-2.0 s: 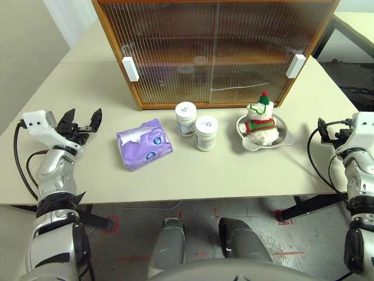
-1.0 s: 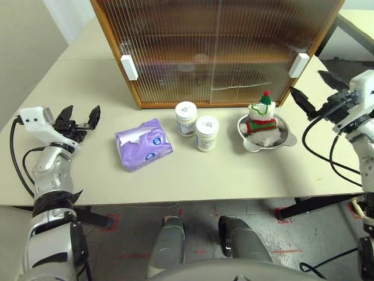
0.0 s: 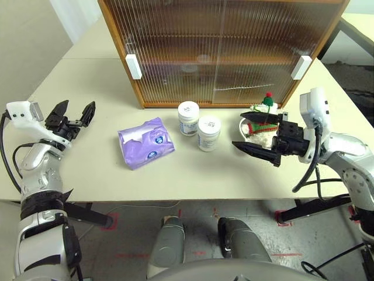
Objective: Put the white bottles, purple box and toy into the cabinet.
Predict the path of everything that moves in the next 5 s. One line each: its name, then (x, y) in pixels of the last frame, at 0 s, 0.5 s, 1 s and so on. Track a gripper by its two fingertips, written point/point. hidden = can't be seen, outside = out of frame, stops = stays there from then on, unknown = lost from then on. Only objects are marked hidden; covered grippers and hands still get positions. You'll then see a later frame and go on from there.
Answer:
ribbed glass sliding door: (171, 49) (173, 49) (174, 50) (176, 50) (200, 51) (227, 52) (243, 52) (246, 52) (249, 52) (258, 52) (257, 51)
left gripper: (68, 100)/(94, 101) (98, 82)/(111, 83) (127, 67)/(129, 68) (134, 68)/(136, 70) (160, 69)/(162, 70) (183, 67)/(185, 68) (198, 62)/(200, 64) (196, 58)/(197, 60) (172, 57)/(177, 63) (134, 71)/(147, 88) (115, 92)/(128, 109)
right gripper: (232, 142)/(240, 115) (231, 141)/(240, 114) (229, 139)/(239, 113) (230, 135)/(240, 110) (230, 134)/(242, 110) (233, 133)/(246, 109) (234, 132)/(249, 109) (236, 130)/(251, 107) (233, 128)/(247, 106) (227, 129)/(238, 106) (224, 128)/(235, 105)

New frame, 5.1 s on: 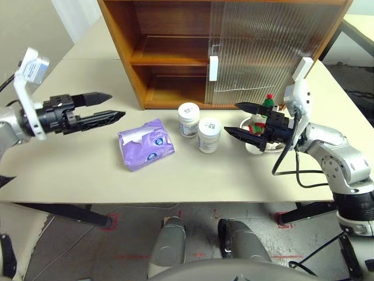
ribbed glass sliding door: (256, 51) (257, 51) (255, 51) (255, 51) (253, 51) (250, 51) (250, 50) (251, 50) (250, 50) (247, 50) (245, 49)
purple tissue pack: (146, 144) (146, 143) (145, 143) (145, 143) (142, 142) (140, 135) (147, 102) (153, 65) (160, 60) (162, 58) (166, 59)
left gripper: (112, 96)/(125, 113) (114, 119)/(125, 141) (127, 137)/(137, 162) (130, 142)/(141, 166) (137, 141)/(145, 157) (138, 138)/(143, 143) (144, 106)/(149, 111) (148, 68)/(154, 75) (157, 61)/(162, 68) (159, 59)/(165, 66) (163, 60)/(168, 69)

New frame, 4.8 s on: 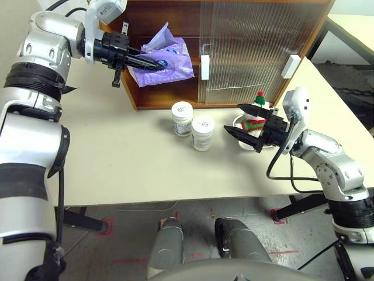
purple tissue pack: (164, 60) (167, 58) (162, 54) (162, 48) (155, 42) (153, 40) stops
left gripper: (160, 61)/(165, 68) (164, 58)/(170, 69) (160, 55)/(165, 64) (162, 50)/(167, 57) (157, 44)/(162, 51) (152, 19)/(165, 60) (151, 12)/(169, 49) (158, 15)/(175, 41) (156, 34)/(165, 47) (155, 53)/(157, 55) (149, 49)/(152, 51)

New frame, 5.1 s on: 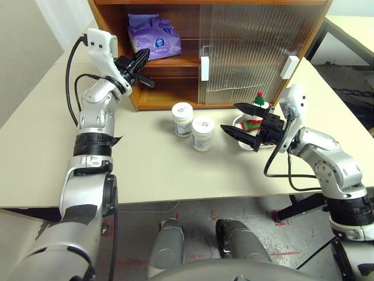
purple tissue pack: (154, 37) (153, 35) (152, 35) (151, 34) (149, 34) (146, 35) stops
white bottle: (183, 119) (183, 119) (183, 120) (183, 120) (182, 121) (180, 121) (180, 121) (178, 121) (178, 121) (178, 121) (163, 96)
left gripper: (147, 49)/(150, 50) (147, 45)/(150, 46) (151, 59)/(156, 63) (155, 73)/(161, 80) (153, 90)/(163, 104) (155, 117)/(166, 135) (165, 111)/(176, 128) (171, 112)/(183, 129) (172, 114)/(185, 131) (175, 117)/(186, 129) (158, 93)/(173, 103)
right gripper: (220, 125)/(233, 105) (220, 125)/(234, 105) (220, 125)/(233, 104) (220, 124)/(233, 104) (220, 124)/(233, 104) (221, 125)/(234, 104) (223, 123)/(237, 102) stops

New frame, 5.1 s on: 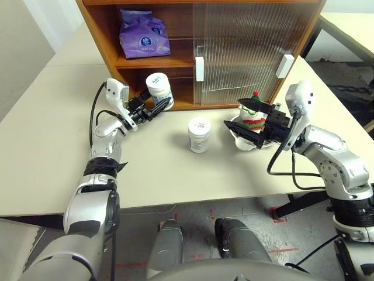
ribbed glass sliding door: (240, 52) (239, 52) (237, 52) (232, 52) (227, 52) (227, 52) (227, 52) (231, 52) (232, 53) (230, 53) (227, 53)
purple tissue pack: (144, 36) (144, 36) (143, 37) (137, 38) (131, 39) (132, 39) (132, 39) (136, 38) (138, 38) (136, 39) (132, 40)
white bottle: (160, 91) (160, 88) (157, 85) (157, 86) (156, 87) (155, 87) (155, 87) (159, 87) (160, 87) (160, 87) (166, 86)
white bottle: (199, 135) (198, 134) (198, 134) (194, 134) (191, 135) (191, 135) (192, 135) (194, 134) (194, 134) (193, 135) (191, 135)
left gripper: (155, 88)/(171, 98) (155, 85)/(171, 93) (151, 84)/(168, 89) (149, 84)/(167, 89) (147, 85)/(165, 88) (143, 86)/(167, 89) (141, 90)/(167, 94) (140, 93)/(155, 95) (142, 91)/(144, 92) (145, 89)/(147, 89) (154, 87)/(157, 88)
right gripper: (224, 121)/(238, 100) (223, 122)/(237, 101) (223, 123)/(237, 102) (226, 121)/(241, 101) (230, 120)/(245, 99) (229, 120)/(245, 99) (226, 118)/(241, 98) (225, 118)/(240, 98) (225, 119)/(240, 98) (226, 119)/(241, 98) (230, 118)/(246, 97)

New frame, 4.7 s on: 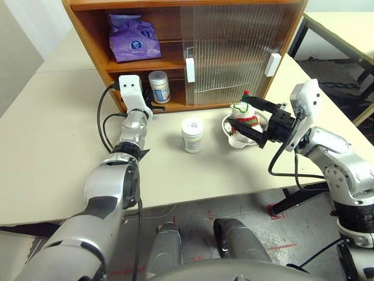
white bottle: (160, 87) (170, 85) (173, 85) (177, 85) (181, 84) (182, 84) (180, 84) stops
white bottle: (192, 135) (190, 136) (191, 136) (191, 135) (193, 135) (194, 135) (194, 135) (193, 135) (193, 136) (188, 125) (167, 102)
left gripper: (147, 88)/(150, 88) (158, 87)/(161, 87) (155, 89)/(158, 90) (152, 91)/(154, 93) (148, 98)/(155, 107) (159, 118)/(166, 135) (178, 129)/(184, 150) (188, 128)/(195, 149) (191, 127)/(198, 147) (185, 120)/(194, 136) (164, 100)/(177, 110)

